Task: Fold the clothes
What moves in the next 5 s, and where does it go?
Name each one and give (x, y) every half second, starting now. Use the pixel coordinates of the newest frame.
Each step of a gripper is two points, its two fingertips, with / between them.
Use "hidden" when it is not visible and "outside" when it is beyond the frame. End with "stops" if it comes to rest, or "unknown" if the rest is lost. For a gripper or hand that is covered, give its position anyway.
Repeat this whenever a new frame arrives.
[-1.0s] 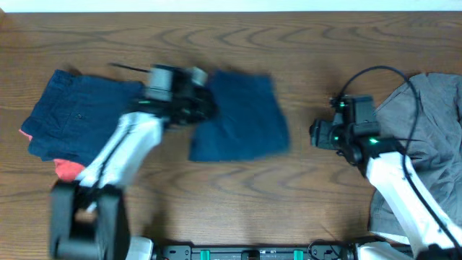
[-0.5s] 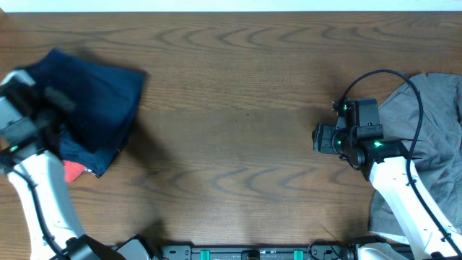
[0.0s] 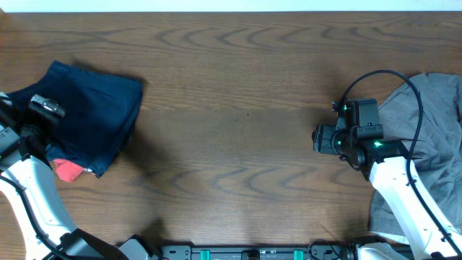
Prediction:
robot's left gripper: (32, 127)/(52, 100) (29, 104)/(54, 78) (46, 142)/(65, 113) (52, 111)/(73, 85) (162, 131)/(193, 124) (142, 158)/(180, 155) (107, 180)/(152, 181) (108, 187)/(153, 188) stops
robot's right gripper: (314, 135)/(336, 137) (314, 135)/(336, 138) (314, 141)/(337, 144) (308, 138)/(341, 141) (310, 129)/(342, 134) (340, 132)/(374, 141) (353, 148)/(391, 159) (350, 160)/(388, 171) (345, 152)/(385, 156) (333, 146)/(371, 143) (332, 146)/(371, 143)

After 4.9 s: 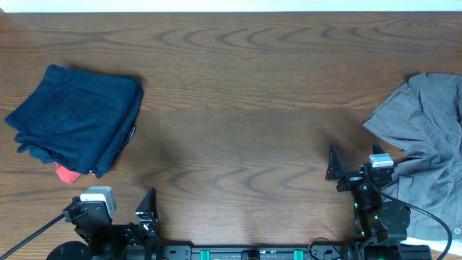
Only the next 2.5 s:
robot's left gripper: (109, 189)/(153, 189) (109, 189)/(153, 189) (110, 193)/(154, 192) (118, 161)/(156, 156) (118, 144)/(157, 142) (126, 147)/(163, 146)

